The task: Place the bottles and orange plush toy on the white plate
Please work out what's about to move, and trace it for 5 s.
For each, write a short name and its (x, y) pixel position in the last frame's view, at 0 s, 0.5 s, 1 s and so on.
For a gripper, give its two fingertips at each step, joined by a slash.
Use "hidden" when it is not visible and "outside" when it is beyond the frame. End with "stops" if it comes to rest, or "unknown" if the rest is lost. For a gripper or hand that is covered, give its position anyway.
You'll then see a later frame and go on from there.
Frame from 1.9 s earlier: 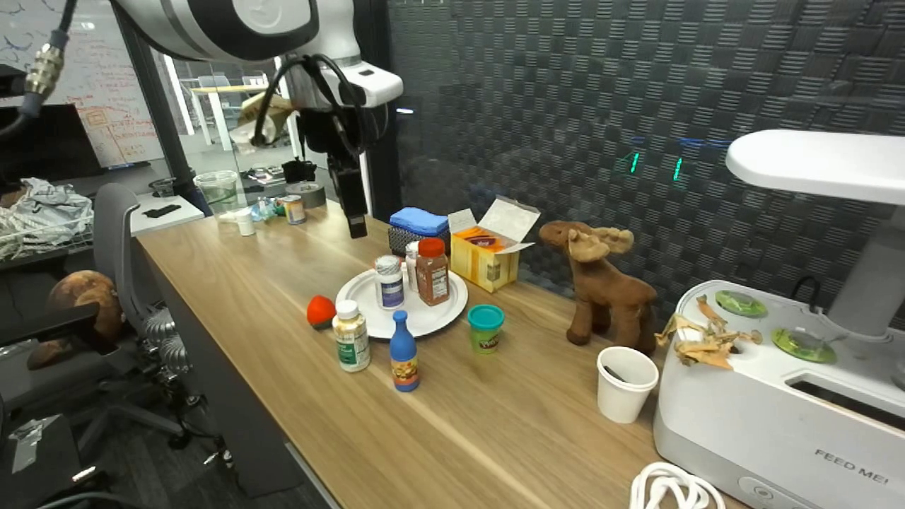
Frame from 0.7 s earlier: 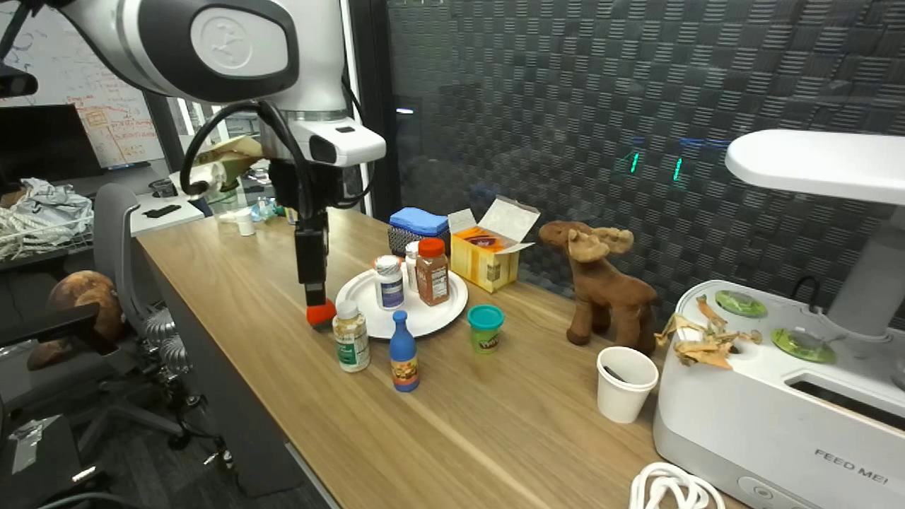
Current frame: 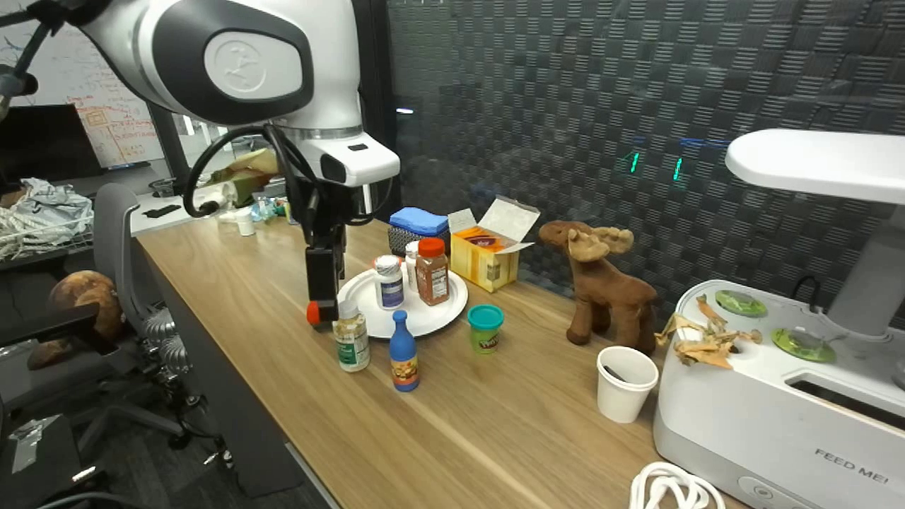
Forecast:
white bottle with green label: (351, 336) (351, 336) (352, 335) (376, 290) (396, 276) (407, 279) (410, 283) (408, 277) stops
gripper: (330, 318)/(336, 281) (335, 328)/(341, 296) (343, 320)/(345, 307) (363, 281)/(362, 270) (393, 249)/(391, 241) (401, 271)/(399, 262) (405, 271)/(402, 262) (404, 265)/(401, 257) (406, 264)/(398, 248) (421, 242)/(409, 217) (479, 272)/(473, 242)

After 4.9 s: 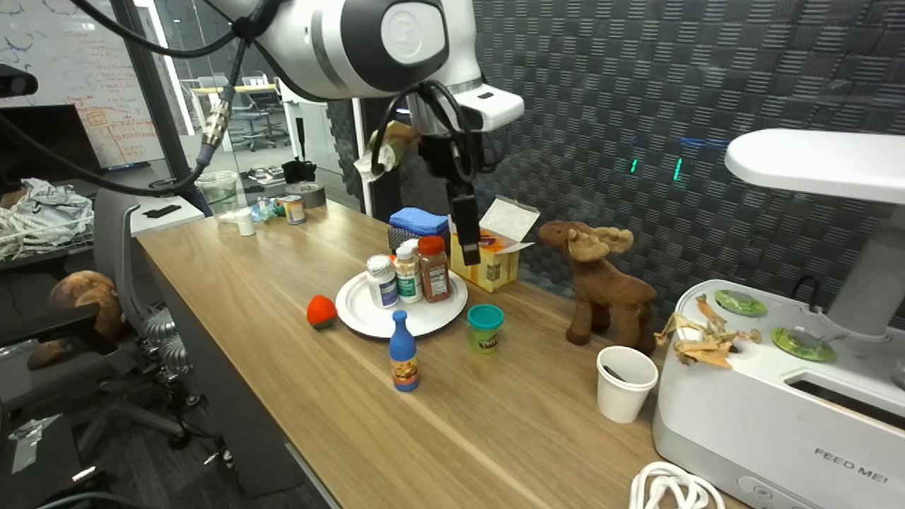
green tub with teal lid: (485, 328) (485, 328) (485, 328) (486, 328) (467, 286) (447, 246) (443, 260) (437, 261) (437, 257) (428, 257) (400, 286)
gripper: (474, 264)/(466, 235) (488, 321)/(485, 287) (484, 338)/(482, 303) (486, 332)/(484, 312) (482, 283)/(479, 267) (447, 247)/(443, 233) (444, 261)/(441, 247) (437, 264)/(435, 249) (439, 261)/(435, 246) (437, 252)/(424, 240) (399, 285)/(382, 274)

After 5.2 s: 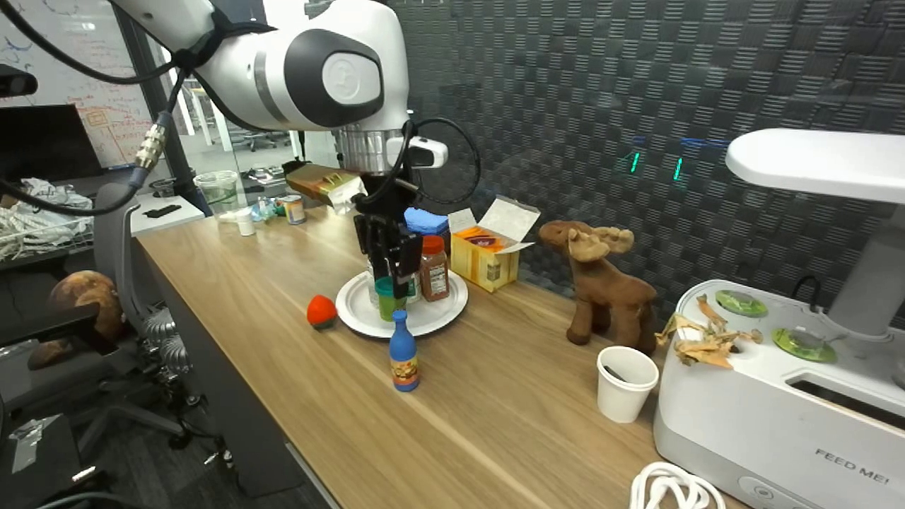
green tub with teal lid: (392, 298) (407, 303) (415, 298) (425, 297) stops
gripper: (401, 296)/(383, 285) (418, 304)/(401, 291) (422, 296)/(407, 283) (435, 295)/(419, 282) (441, 289)/(412, 270) (449, 265)/(419, 247) (429, 212)/(402, 195) (344, 227)/(322, 212) (316, 220)/(292, 206) (308, 262)/(284, 244) (286, 316)/(267, 290)

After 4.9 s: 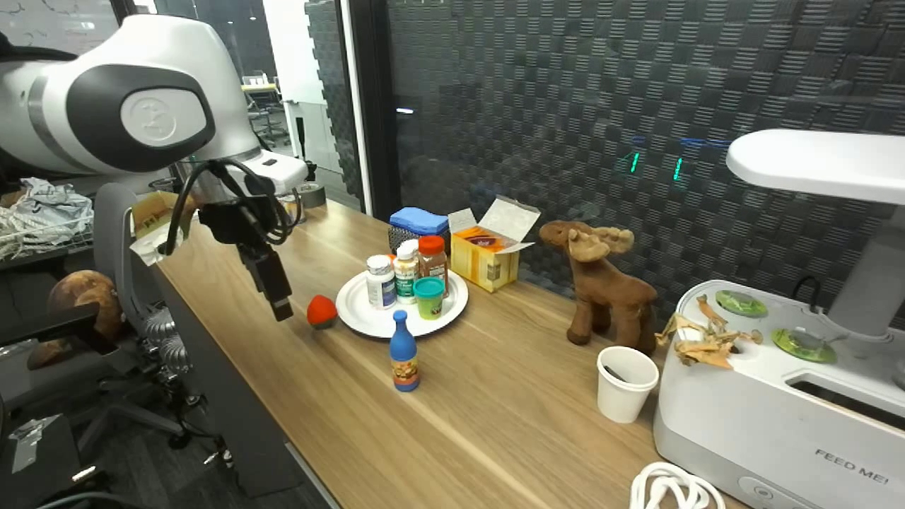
orange plush toy: (321, 312) (321, 313) (322, 314) (317, 312) (311, 308) (320, 302) (380, 287) (389, 294) (397, 306) (397, 313) (397, 314)
gripper: (284, 315)/(265, 289) (308, 341)/(290, 311) (331, 338)/(314, 309) (327, 331)/(315, 312) (307, 330)/(299, 314) (319, 323)/(314, 303) (388, 307)/(384, 286) (396, 316)/(393, 296) (399, 323)/(396, 299) (403, 314)/(398, 274) (419, 265)/(411, 226)

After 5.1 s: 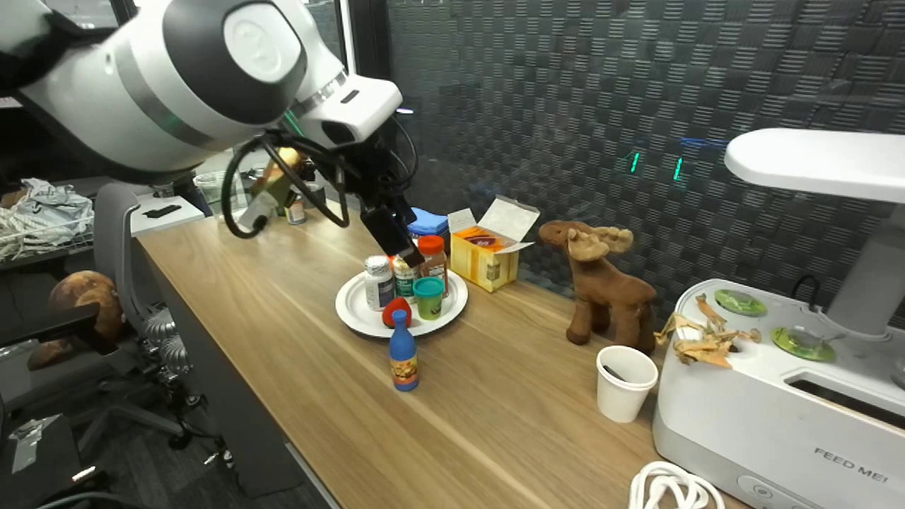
blue toy bottle: (403, 353) (403, 353) (403, 353) (403, 353) (403, 353) (403, 353) (406, 346) (386, 312) (363, 292) (372, 289) (387, 291)
gripper: (417, 261)/(410, 224) (348, 282)/(353, 253) (379, 308)/(375, 276) (396, 322)/(387, 286) (404, 338)/(394, 300) (409, 344)/(404, 326) (412, 333)/(408, 320) (391, 300)/(387, 289) (366, 279)/(361, 270) (376, 279)/(371, 270) (393, 283)/(388, 274)

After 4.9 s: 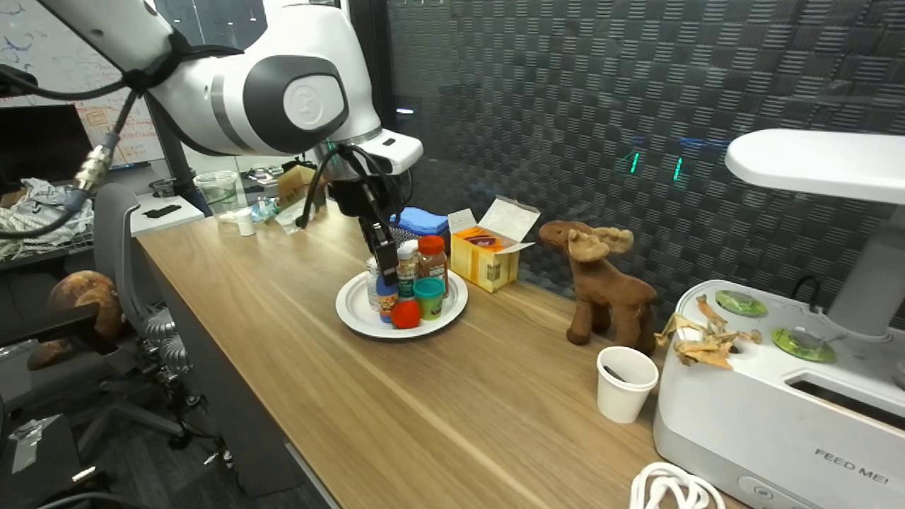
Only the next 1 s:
gripper: (391, 282)/(386, 273) (394, 284)/(383, 266) (392, 266)/(375, 242)

